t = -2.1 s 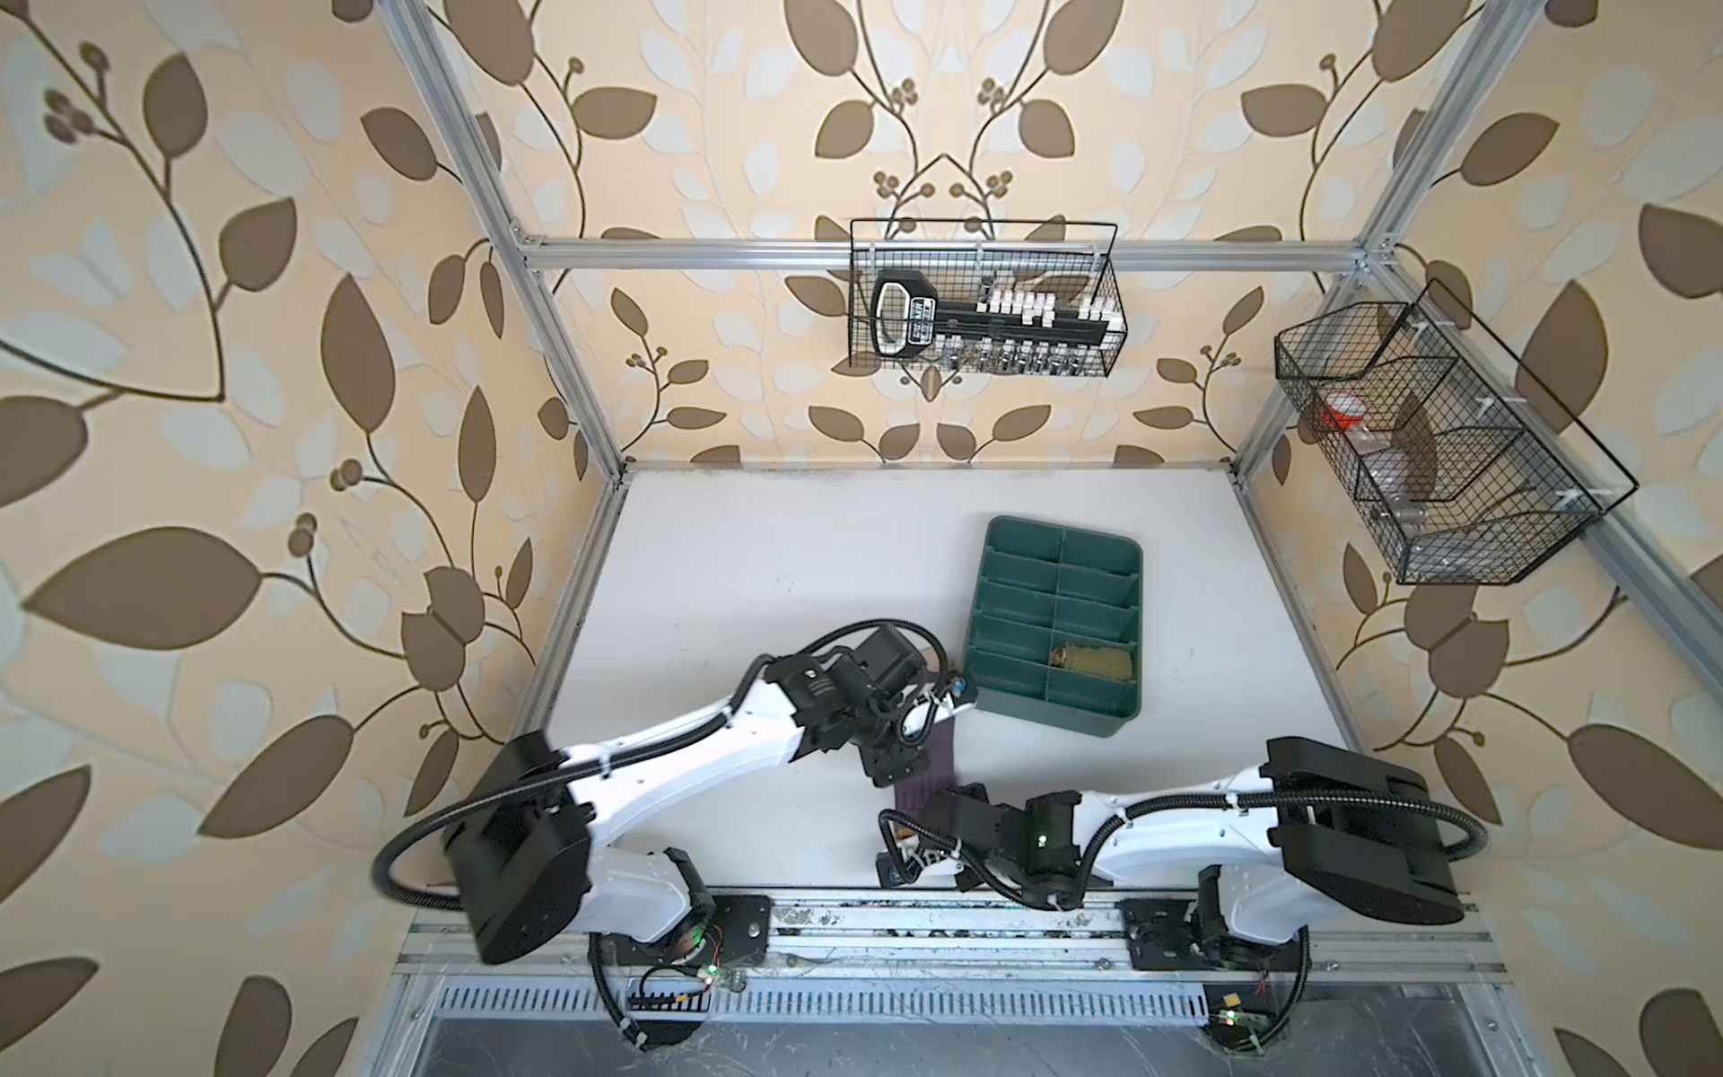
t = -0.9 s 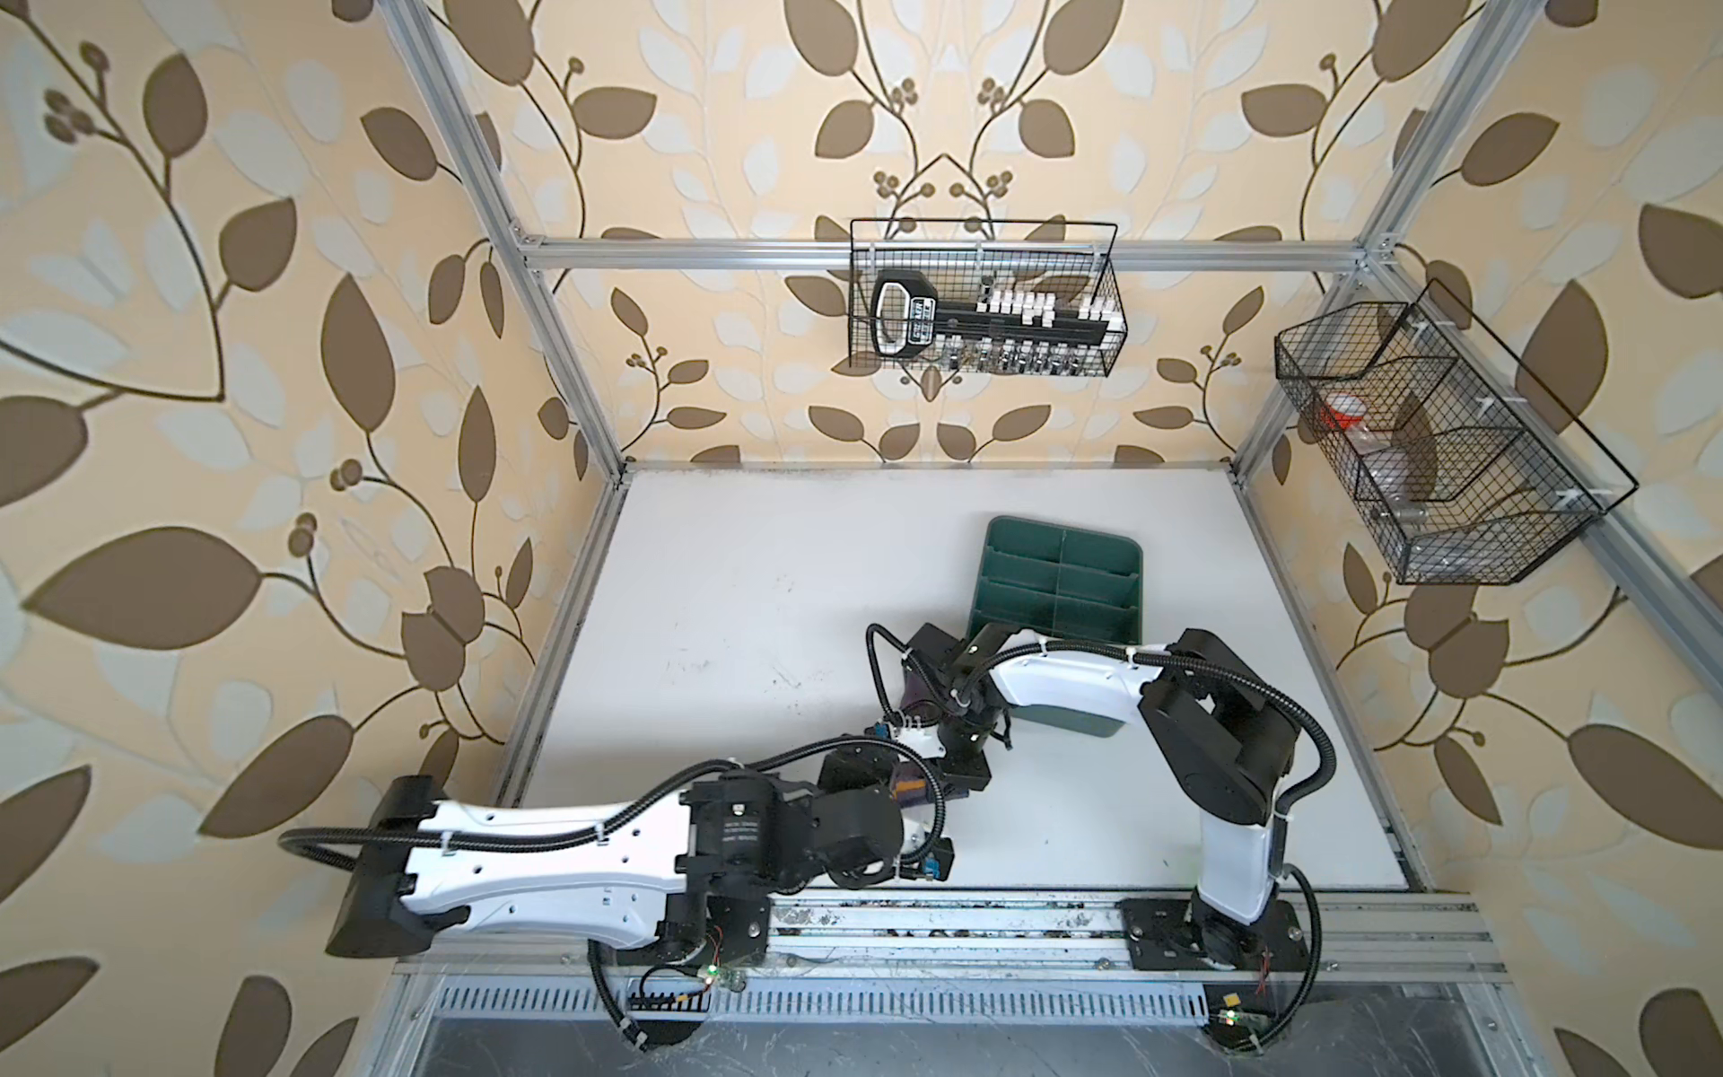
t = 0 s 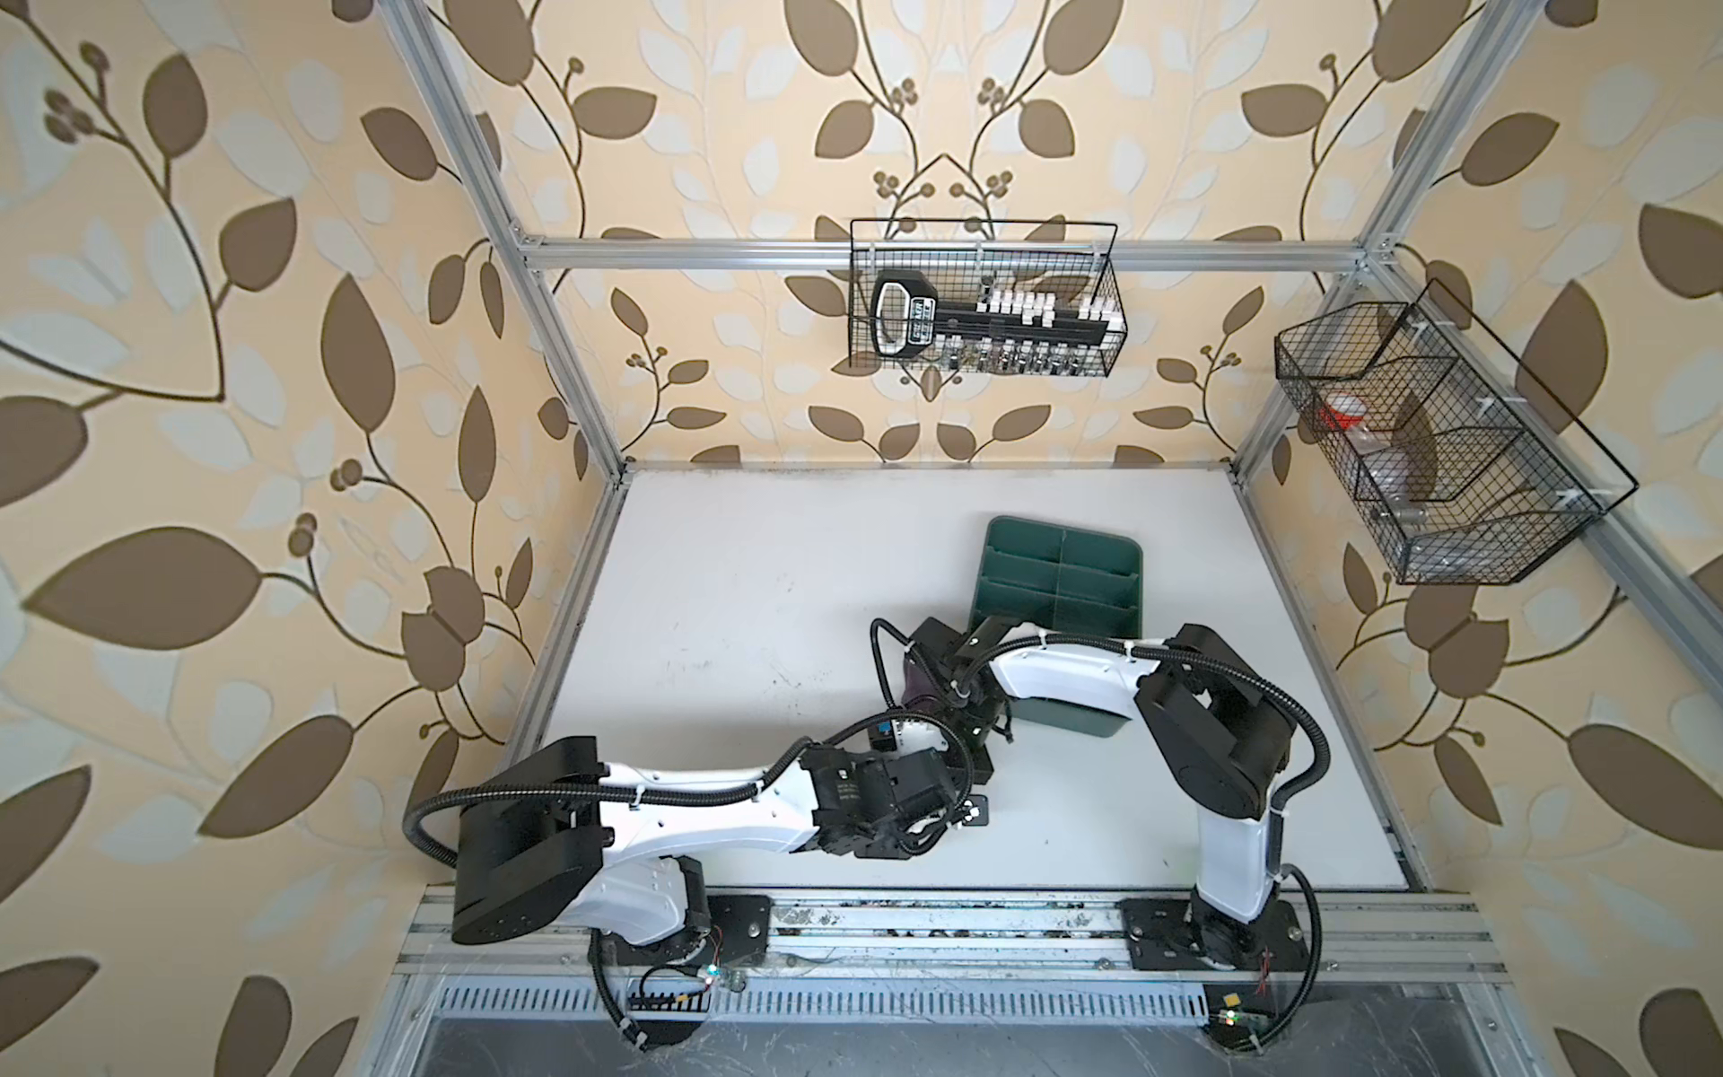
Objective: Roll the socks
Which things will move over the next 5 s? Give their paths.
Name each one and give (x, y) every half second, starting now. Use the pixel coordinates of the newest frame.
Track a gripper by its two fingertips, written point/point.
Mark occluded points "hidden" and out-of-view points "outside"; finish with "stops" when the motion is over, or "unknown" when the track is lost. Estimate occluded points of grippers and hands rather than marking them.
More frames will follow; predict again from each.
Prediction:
purple sock with beige toe: (926, 719) (929, 714) (931, 711) (934, 709) (942, 700) (959, 705) (934, 735) (932, 742) (934, 752) (929, 743) (921, 716)
robot's left gripper: (903, 779)/(903, 824) (909, 783)/(911, 813) (911, 767)/(915, 806) (915, 777)/(915, 779) (939, 764)/(940, 766) (981, 732)/(981, 734) (916, 823)/(916, 825) (922, 834)/(922, 837) (927, 836)/(927, 838) (917, 814)/(918, 820) (872, 652)/(905, 732)
robot's right gripper: (935, 792)/(934, 789) (935, 791)/(934, 788) (936, 785)/(936, 782) (938, 782)/(938, 779) (953, 769)/(947, 697) (1003, 720)/(1028, 649) (1035, 716)/(1041, 634) (1065, 637)/(1121, 568) (1096, 797)/(1110, 711) (1072, 852)/(1063, 764) (1033, 710)/(1085, 665)

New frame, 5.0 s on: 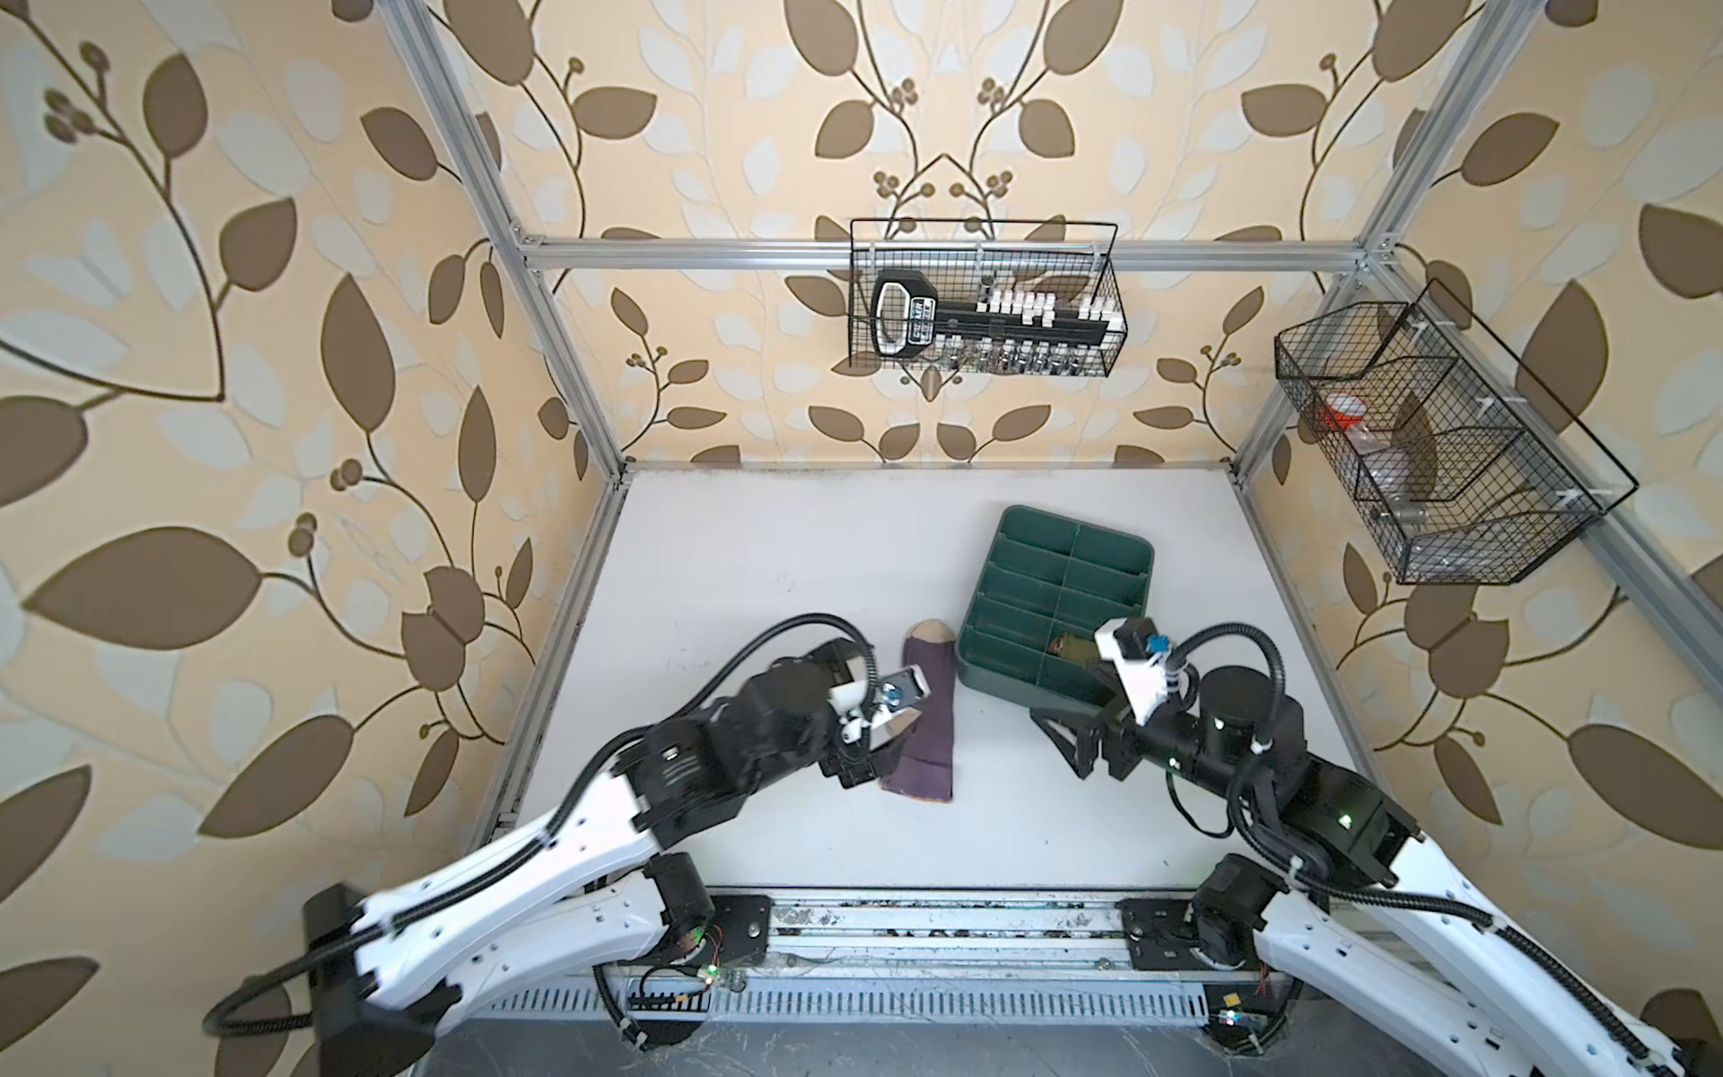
green divided tray: (1055, 614) (1055, 614) (1058, 614) (1062, 614) (1065, 614) (1077, 568) (1072, 530) stops
robot's left gripper: (871, 652)/(905, 731) (789, 615)/(861, 662) (792, 625)/(862, 672) (794, 628)/(863, 675) (797, 631)/(864, 679) (799, 636)/(864, 684) (805, 640)/(868, 690) (810, 634)/(876, 682) (847, 650)/(882, 732) (846, 671)/(877, 753) (847, 672)/(879, 752)
robot's right gripper: (1033, 709)/(1085, 665) (949, 591)/(1008, 599) (948, 560)/(981, 566) (965, 575)/(994, 580) (983, 573)/(997, 575) (1009, 550)/(1014, 550) (987, 509)/(997, 509) (958, 495)/(1007, 485) (990, 618)/(1033, 593) (919, 706)/(955, 694) (892, 681)/(929, 673)

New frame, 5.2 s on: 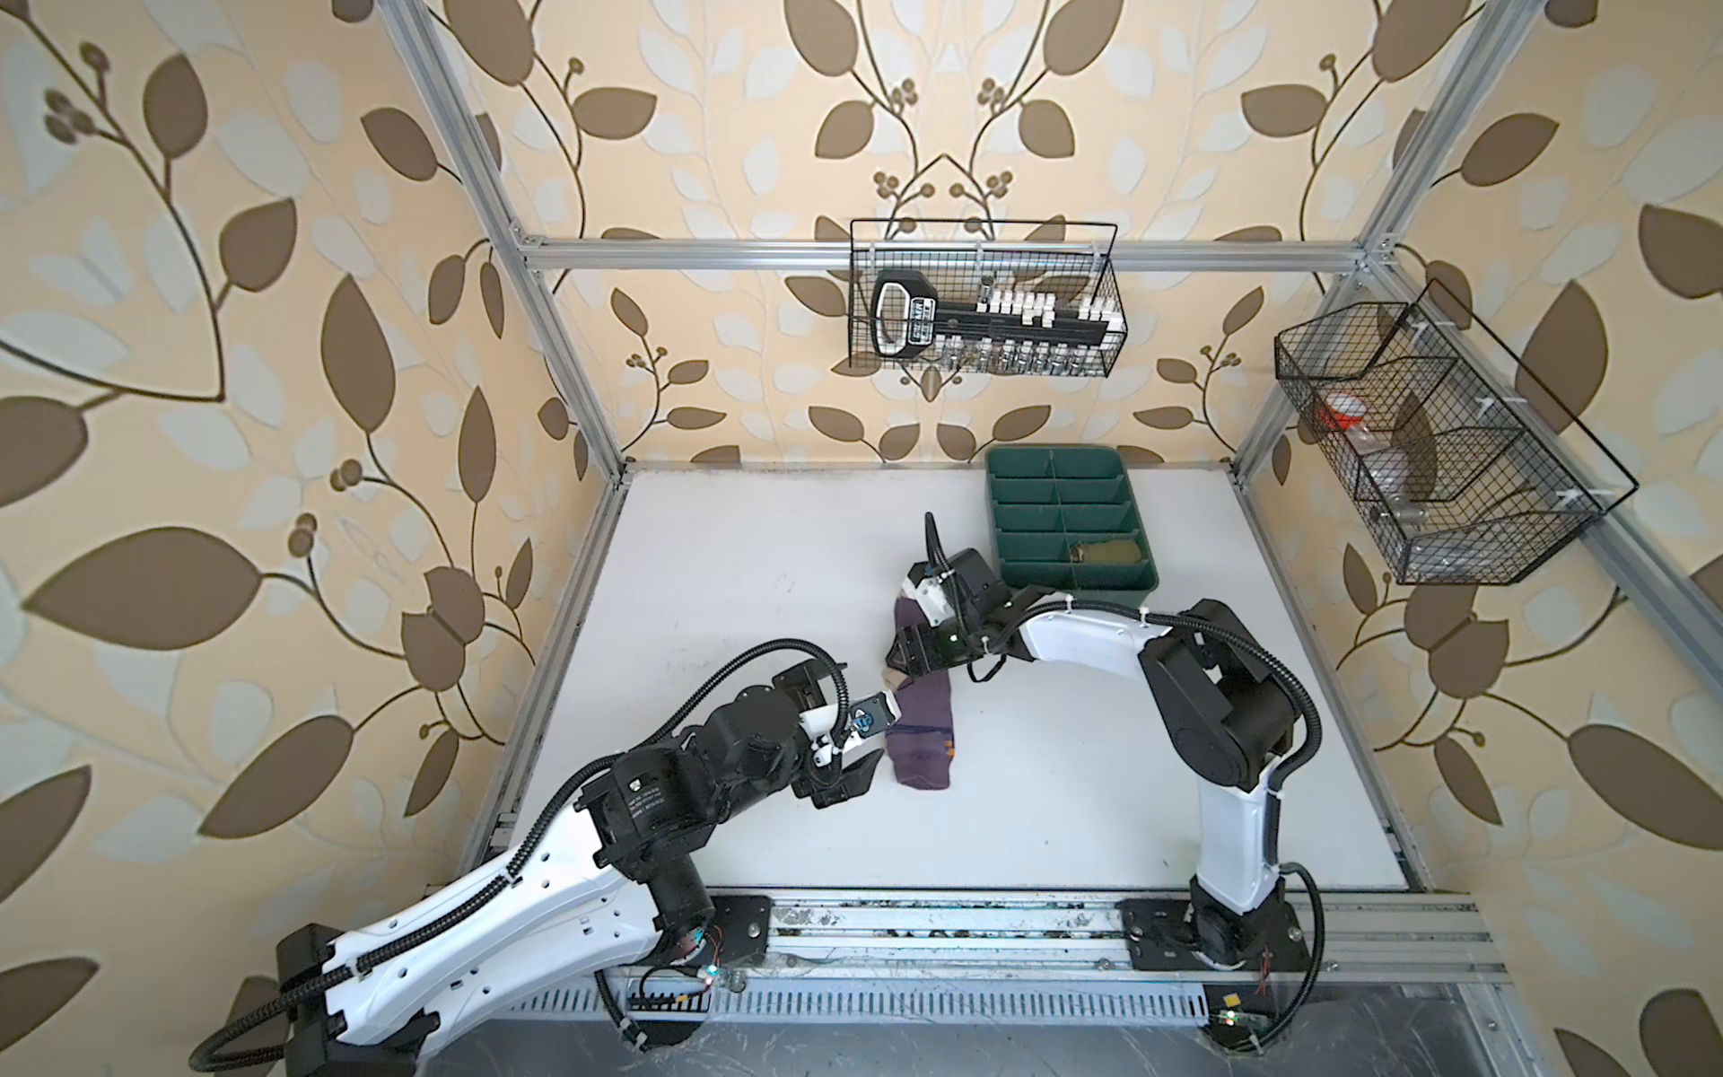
purple sock with beige toe: (918, 687) (918, 687) (918, 687) (920, 691) (919, 692) (918, 692) (918, 692) (918, 692) (918, 696) (923, 714) (926, 724)
robot's left gripper: (843, 667)/(877, 746) (827, 655)/(874, 729) (825, 649)/(877, 721) (827, 648)/(879, 719) (825, 648)/(877, 718) (817, 650)/(870, 721) (823, 659)/(865, 736) (835, 670)/(866, 750) (841, 675)/(869, 757) (867, 707)/(871, 793) (894, 798)/(865, 866)
robot's right gripper: (889, 659)/(926, 649) (913, 694)/(944, 645) (888, 740)/(917, 711) (881, 754)/(910, 726) (896, 783)/(922, 751) (903, 833)/(923, 787) (963, 819)/(961, 761) (948, 798)/(934, 759) (942, 793)/(939, 787) (952, 812)/(951, 809) (957, 823)/(956, 820)

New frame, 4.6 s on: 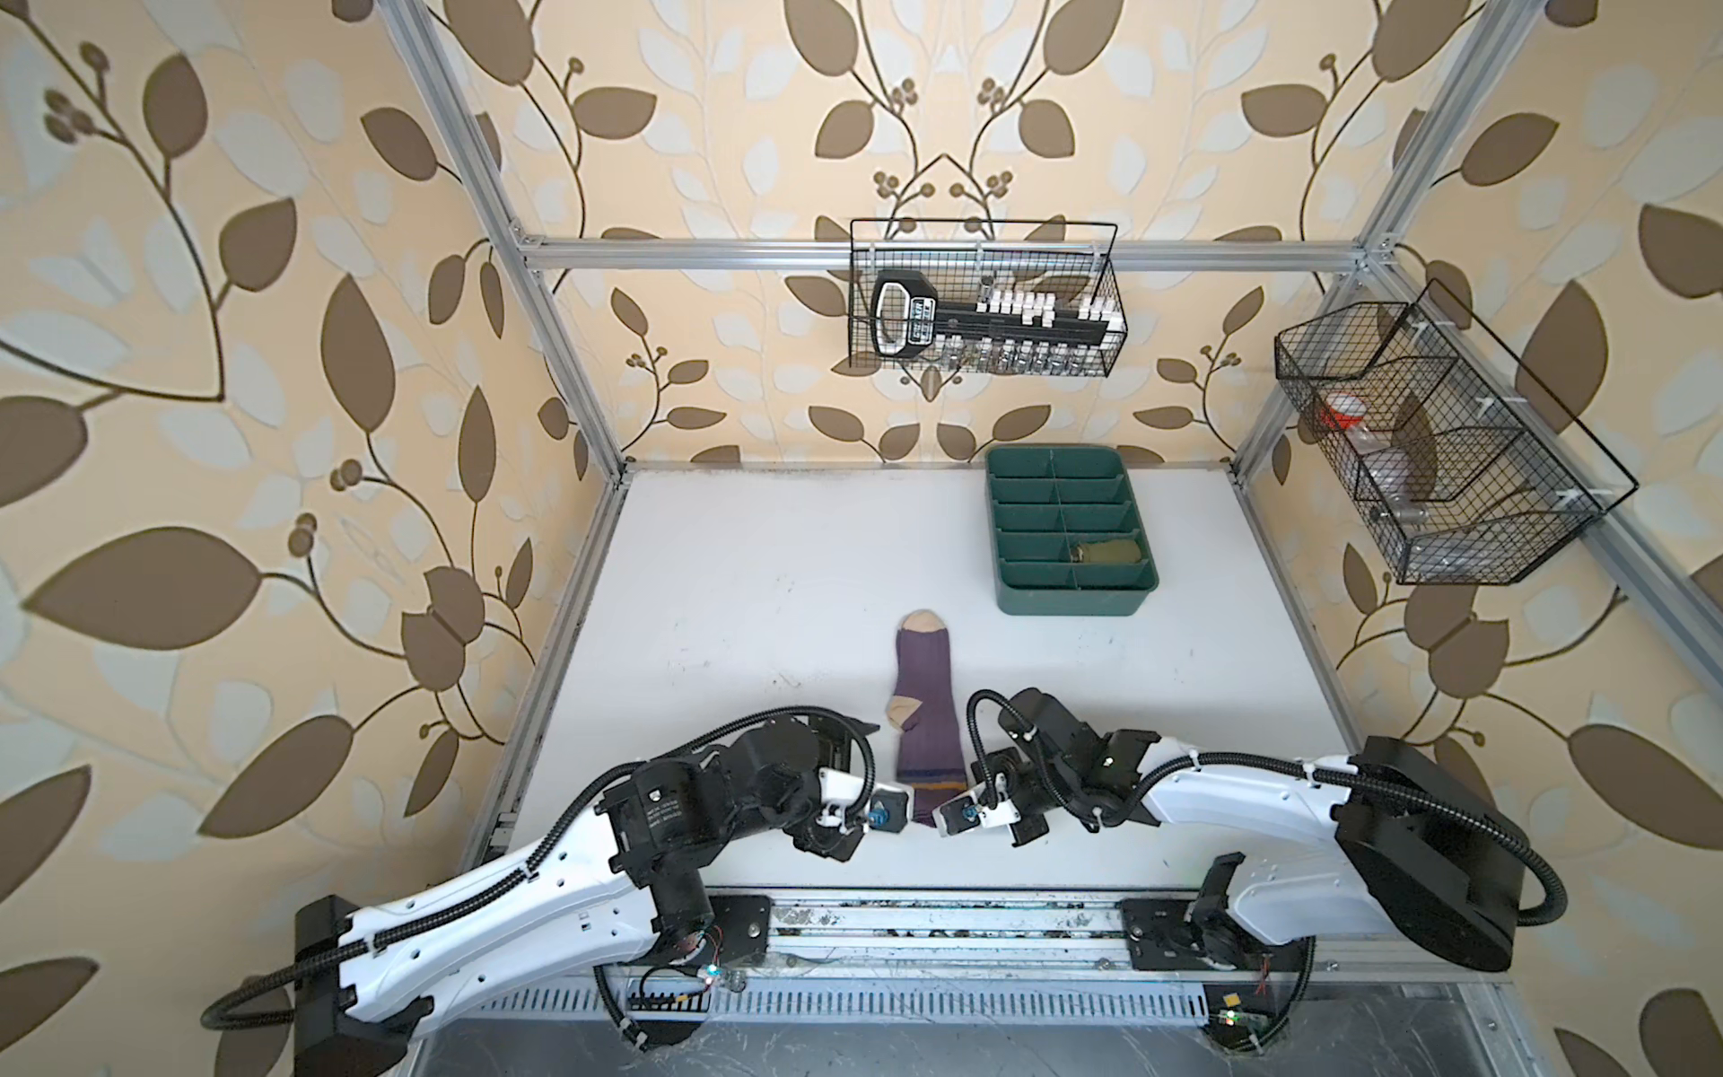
purple sock with beige toe: (926, 719) (926, 726) (926, 727) (926, 727) (926, 727) (928, 729) (937, 736) (946, 744) stops
robot's left gripper: (875, 730)/(869, 814) (899, 797)/(872, 862) (919, 787)/(909, 830) (925, 812)/(921, 832) (925, 806)/(923, 821) (929, 813)/(929, 817) (954, 829)/(954, 833) (972, 852)/(972, 856) stops
robot's right gripper: (957, 818)/(956, 815) (957, 823)/(956, 820) (958, 822)/(957, 819) (958, 818)/(957, 816) (957, 816)/(956, 813) (962, 831)/(951, 792) (1024, 755)/(1028, 703) (1087, 753)/(1095, 707) (1062, 851)/(1047, 815) (999, 888)/(976, 863) (991, 874)/(970, 841)

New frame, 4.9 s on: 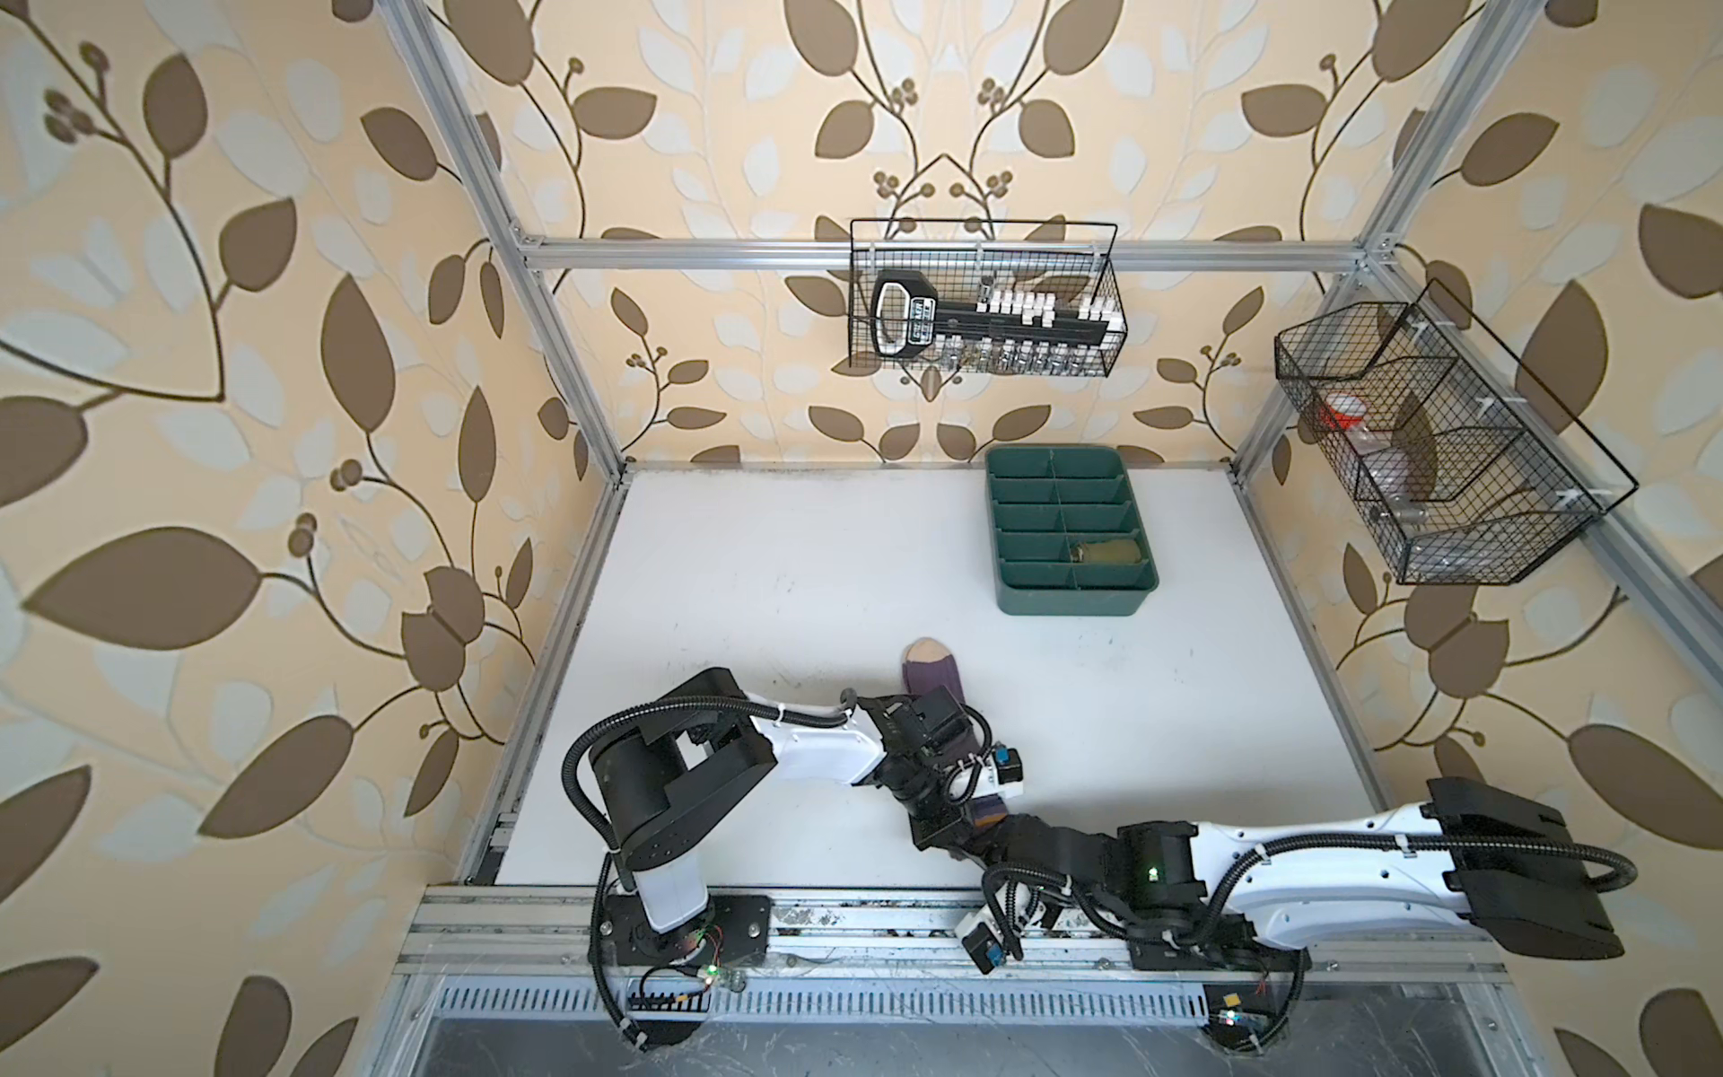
robot's left gripper: (973, 851)/(974, 854) (976, 844)/(976, 847) (981, 851)/(981, 854) (977, 862)/(978, 865) (972, 852)/(972, 854) (964, 849)/(965, 851) (958, 785)/(971, 838) (842, 609)/(884, 686) (918, 745)/(892, 810) (939, 813)/(917, 857) (932, 803)/(928, 817)
robot's right gripper: (989, 875)/(968, 843) (994, 870)/(976, 839) (1026, 841)/(1010, 809) (1028, 855)/(1009, 822) (1004, 855)/(988, 815) (989, 816)/(987, 812) (996, 832)/(995, 830) (975, 832)/(974, 829) (958, 828)/(958, 826) (962, 813)/(961, 811) (962, 813)/(961, 811)

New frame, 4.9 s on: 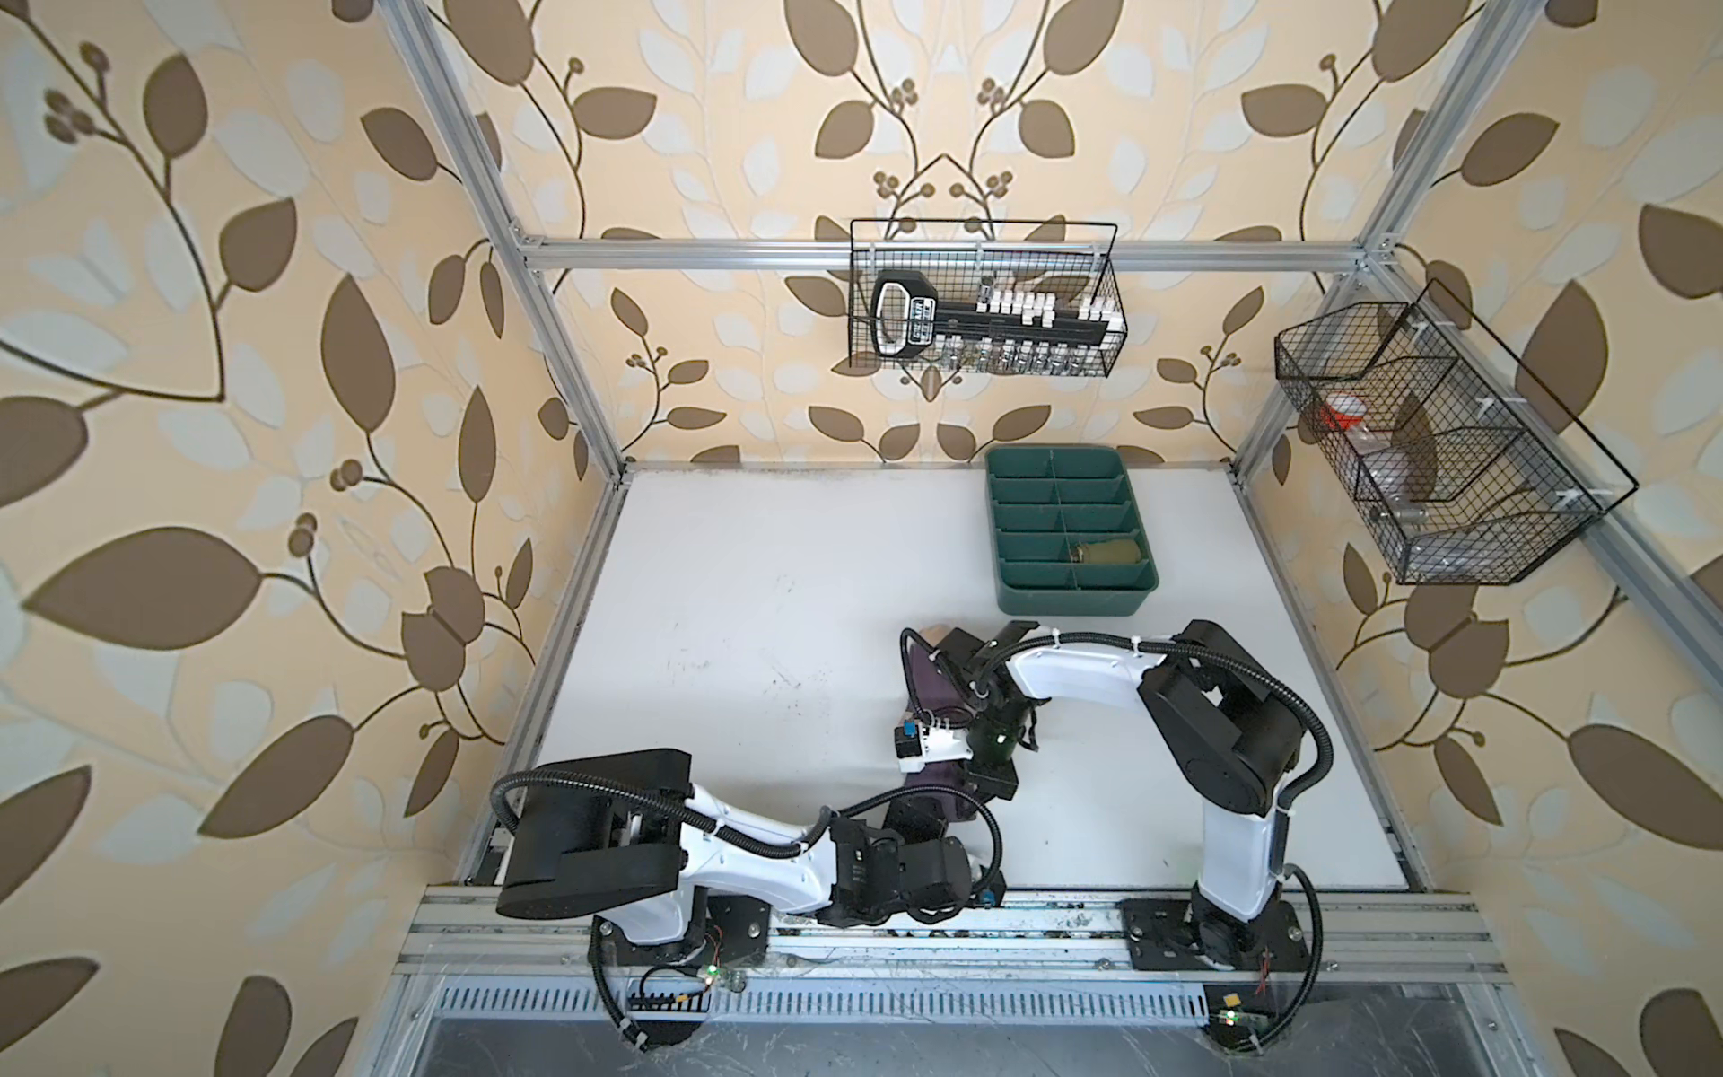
robot's left gripper: (934, 801)/(927, 822) (931, 802)/(930, 806) (925, 815)/(924, 820) (935, 810)/(934, 815) (958, 830)/(959, 833) (964, 830)/(965, 832) (965, 831)/(966, 834) (961, 830)/(963, 833) (921, 698)/(954, 762) (833, 640)/(866, 722) (859, 728)/(853, 818)
robot's right gripper: (962, 813)/(961, 811) (962, 811)/(962, 808) (982, 778)/(977, 732) (1077, 630)/(1114, 578) (1056, 784)/(1055, 727) (1021, 862)/(997, 817) (988, 839)/(971, 794) (972, 822)/(971, 819) (978, 838)/(976, 834) (954, 832)/(953, 829) (953, 825)/(953, 823)

